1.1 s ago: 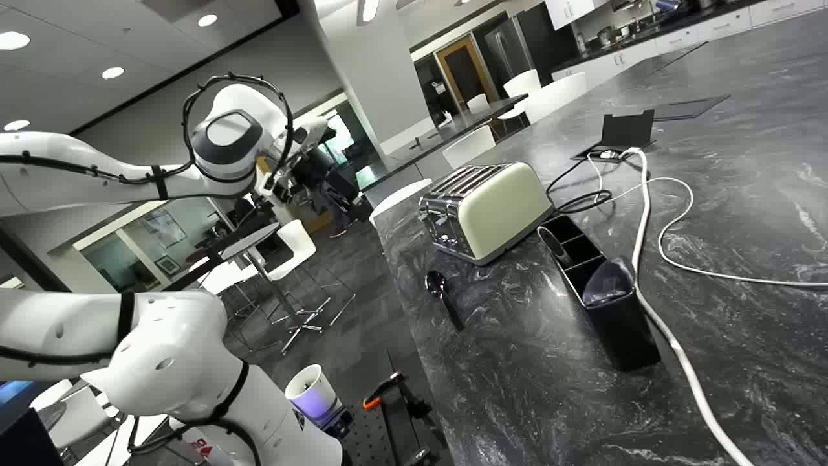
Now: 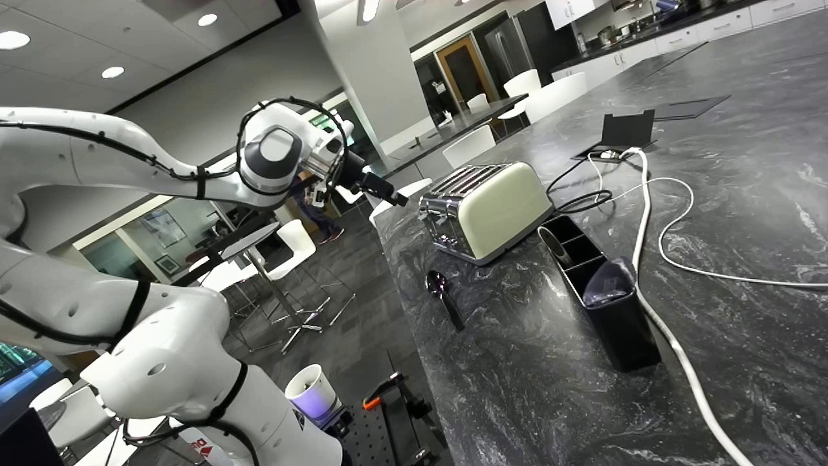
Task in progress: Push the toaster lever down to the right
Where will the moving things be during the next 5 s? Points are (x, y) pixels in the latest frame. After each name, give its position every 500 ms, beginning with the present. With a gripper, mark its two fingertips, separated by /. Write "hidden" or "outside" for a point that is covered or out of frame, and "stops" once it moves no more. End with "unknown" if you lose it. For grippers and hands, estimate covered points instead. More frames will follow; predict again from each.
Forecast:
toaster lever: (441, 220) (441, 220) (441, 220) (441, 220) (443, 224) (445, 227) (449, 234) (450, 237) (447, 231) (444, 225) (441, 220)
gripper: (406, 202)/(397, 202) (423, 208)/(417, 207) (428, 210)/(428, 210) (435, 215)/(435, 215) (441, 219)/(441, 219) (446, 227)/(446, 227) (449, 234)/(449, 234) (450, 237)/(450, 237) (444, 226)/(444, 226) (419, 206)/(419, 206) (383, 183)/(383, 183)

